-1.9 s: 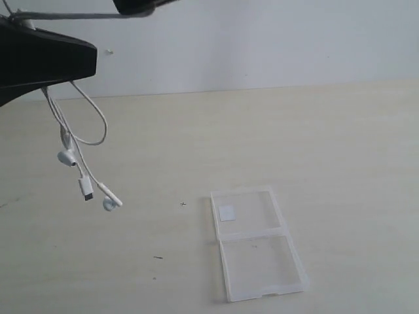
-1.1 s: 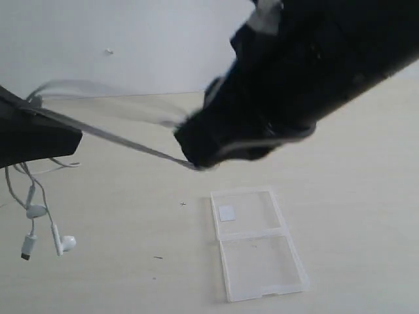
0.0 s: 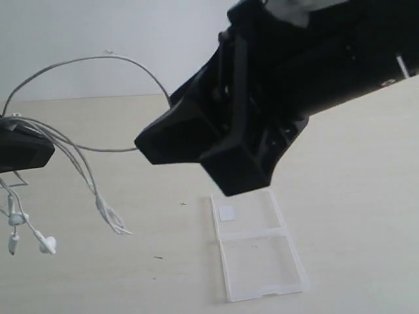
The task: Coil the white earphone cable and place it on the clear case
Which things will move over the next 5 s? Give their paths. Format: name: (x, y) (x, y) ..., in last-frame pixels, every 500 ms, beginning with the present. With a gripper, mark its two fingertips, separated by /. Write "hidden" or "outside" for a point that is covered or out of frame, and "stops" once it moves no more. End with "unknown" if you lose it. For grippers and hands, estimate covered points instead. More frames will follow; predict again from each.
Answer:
white wired earphones: (64, 157) (51, 200) (60, 216) (54, 240) (45, 253) (37, 253) (34, 241) (32, 222) (31, 201) (29, 185) (28, 167)
robot's left gripper: (49, 150)/(49, 152) (14, 186)/(14, 188) (48, 189)/(48, 191) (34, 220)/(34, 223) (28, 226)/(27, 229) (8, 223)/(7, 226) (13, 208)/(12, 211) (20, 176)/(20, 179) (22, 148)/(23, 151) (21, 128)/(22, 131) (22, 97)/(22, 100)
robot's right gripper: (144, 152)/(175, 110) (172, 76)/(208, 39) (69, 87)/(109, 31) (31, 168)/(72, 100) (15, 239)/(48, 158) outside/(12, 204) outside/(10, 187) outside/(7, 170) outside outside/(3, 149) outside

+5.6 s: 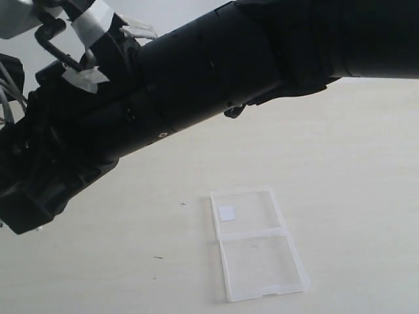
white wired earphones: (26, 144) (25, 136) (24, 128) (25, 120) (38, 116) (51, 113) (102, 122) (179, 140) (256, 159) (285, 164) (282, 188)
robot's left gripper: (21, 77)/(21, 79) (21, 76)/(21, 79) (20, 74)/(21, 77) (16, 68)/(22, 81) (2, 45)/(29, 98) outside outside outside outside stops
robot's right gripper: outside outside outside outside outside (35, 149)/(39, 146) (79, 108)/(82, 106) (225, 123)/(227, 122) (264, 169)/(266, 167) (284, 180)/(286, 178) (283, 199)/(285, 197)

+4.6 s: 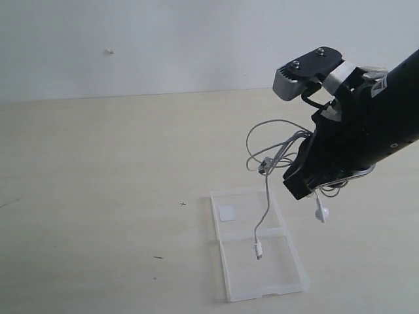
white wired earphones: (288, 165) (280, 194) (270, 213) (261, 232) (263, 232) (293, 196) (338, 182) (340, 175) (313, 204) (284, 222) (267, 237)
robot's right gripper: (289, 180)/(291, 178) (288, 203)/(290, 201) (291, 218)/(294, 216) (275, 246)/(278, 244) (270, 255)/(272, 253) (302, 207)/(304, 205) (344, 187)/(346, 185) (350, 186)/(353, 183) (327, 210)/(329, 208) (290, 228)/(292, 226) (270, 245)/(272, 243)

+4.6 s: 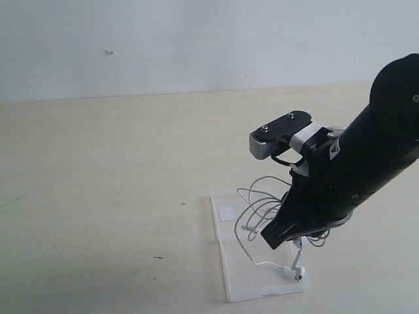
white wired earphones: (278, 226) (265, 240) (258, 250) (256, 249) (253, 240) (254, 240) (257, 245) (258, 250) (258, 251) (260, 252) (262, 256)
robot's right gripper: (284, 231)/(287, 229) (267, 249)/(269, 248) (267, 263)/(269, 261) (262, 257)/(264, 254) (259, 246)/(261, 244) (259, 245)/(261, 243) (267, 254)/(269, 252) (268, 261)/(269, 259) (261, 274)/(276, 253) (251, 263)/(273, 235) (242, 260)/(271, 228)

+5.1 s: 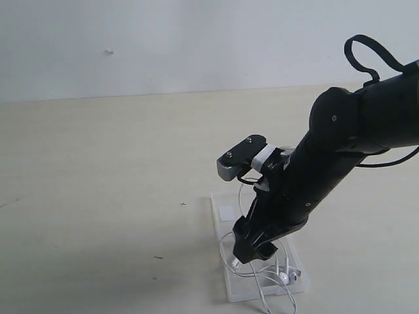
robot's right gripper: (241, 257)/(270, 225) (249, 262)/(279, 231) (261, 252)/(292, 222) (272, 252)/(304, 221) (296, 273)/(327, 238) (309, 264)/(339, 227) (309, 189)/(314, 185) (323, 145)/(323, 145) (371, 126)/(371, 126) (375, 180)/(375, 180) (373, 233)/(373, 232)

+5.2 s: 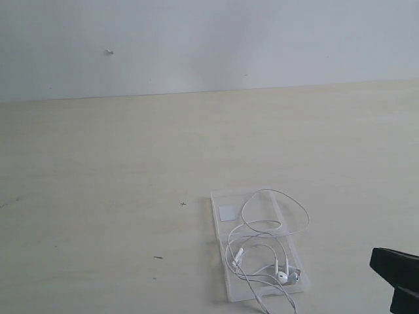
robot's right gripper: (376, 257)/(377, 257) (377, 262)/(378, 262) (377, 263)/(378, 263) (378, 263)/(378, 263) (378, 263)/(378, 263) (378, 263)/(378, 263) (378, 263)/(378, 263) (378, 266)/(379, 266) outside outside outside

